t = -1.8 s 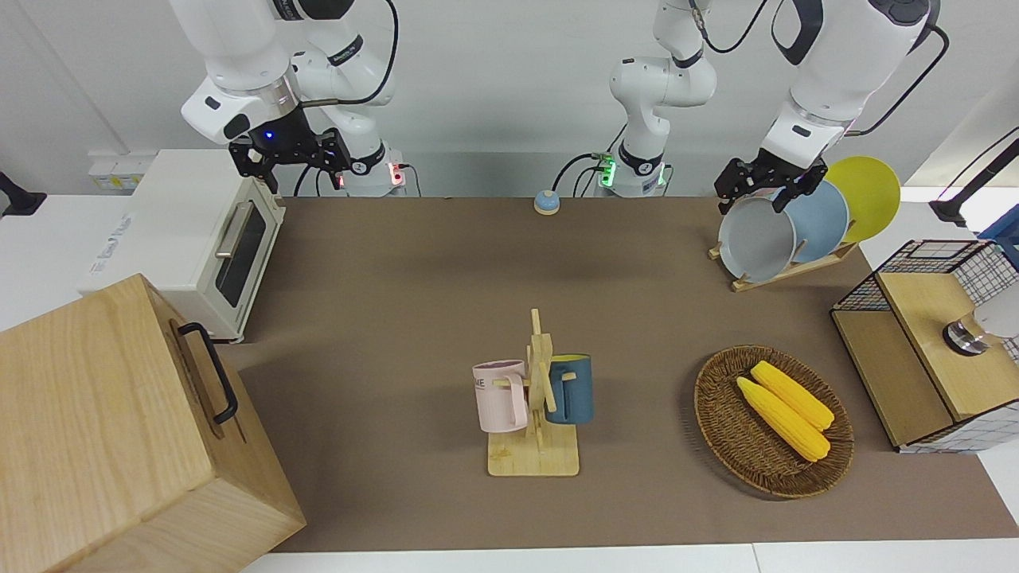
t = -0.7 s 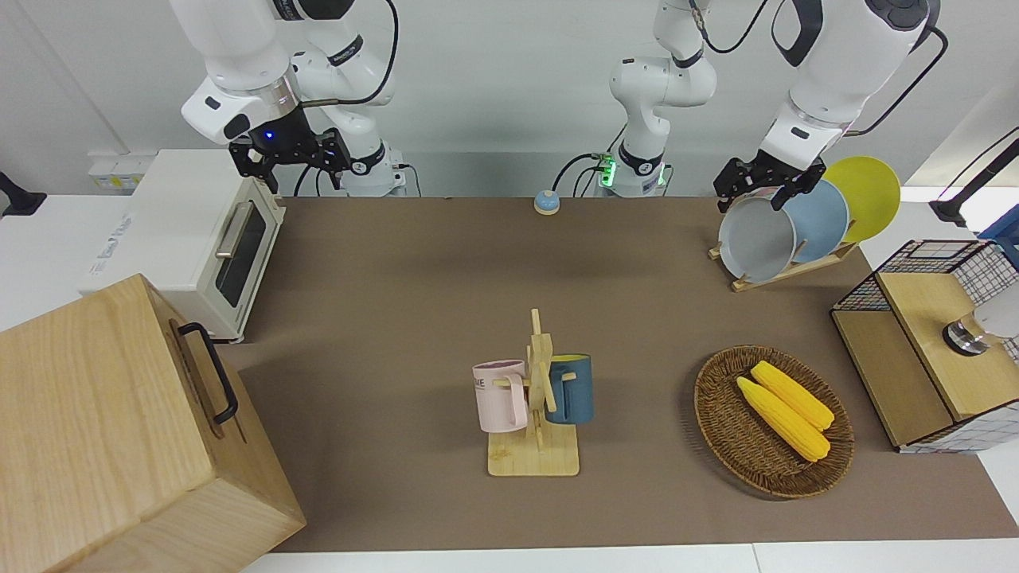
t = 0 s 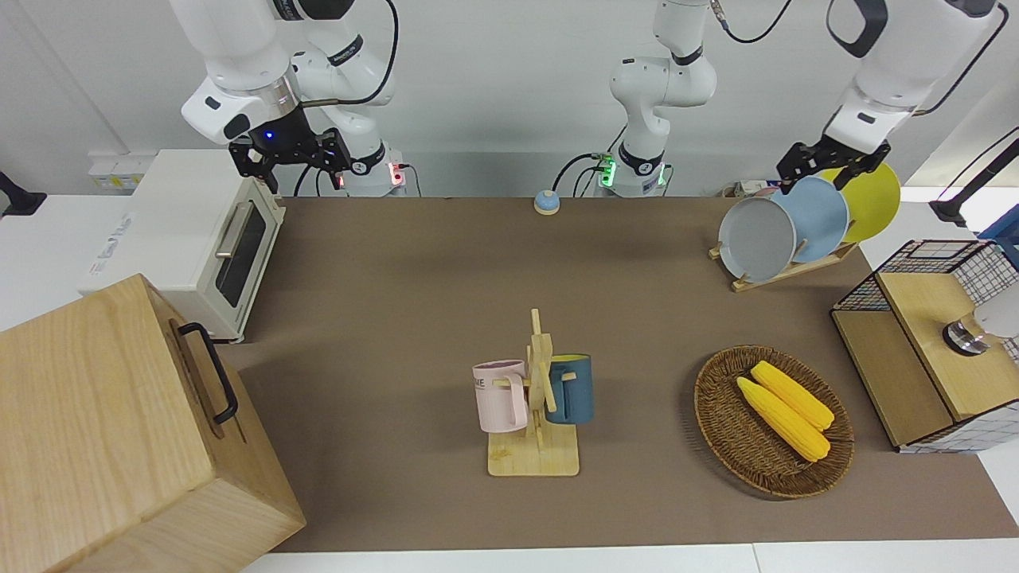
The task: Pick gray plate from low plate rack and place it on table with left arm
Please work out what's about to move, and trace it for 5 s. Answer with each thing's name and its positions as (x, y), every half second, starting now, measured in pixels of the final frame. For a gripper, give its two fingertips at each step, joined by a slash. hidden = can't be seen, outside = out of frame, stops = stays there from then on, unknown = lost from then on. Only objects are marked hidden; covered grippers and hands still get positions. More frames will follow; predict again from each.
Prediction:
gray plate: (758, 239) (758, 239) (758, 239) (758, 239) (758, 239) (758, 239) (758, 237) (762, 234) (766, 231) (772, 223) (767, 204)
robot's left gripper: (786, 191)/(836, 186) (787, 196)/(834, 192) (778, 215)/(822, 211) (777, 220)/(818, 216) (777, 221)/(802, 219) (779, 223)/(791, 221) (786, 223)/(790, 222) (787, 223)/(791, 222) (798, 217)/(802, 217) (806, 208)/(810, 207) (802, 187)/(807, 186)

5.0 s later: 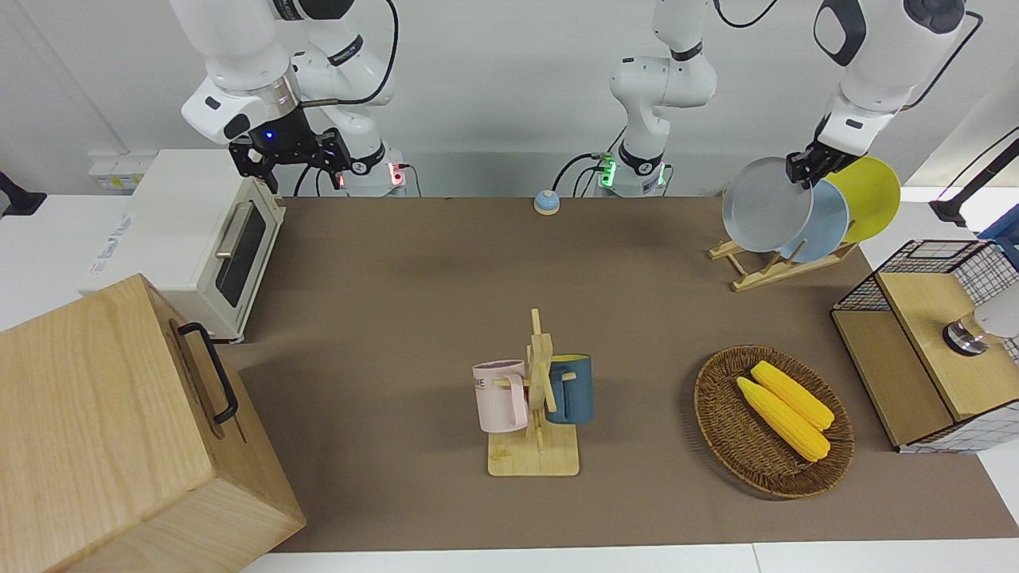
gray plate: (767, 204) (732, 193) (704, 214) (677, 237) (664, 247) (653, 255) (644, 263) (649, 267) (653, 277) stops
robot's left gripper: (802, 187)/(807, 186) (769, 173)/(773, 172) (732, 184)/(736, 183) (706, 222)/(710, 221) (683, 237)/(687, 235) (670, 245)/(674, 244) (669, 246)/(674, 244) (657, 249)/(688, 237) (663, 247)/(702, 235) (698, 211)/(742, 200) (720, 186)/(767, 178)

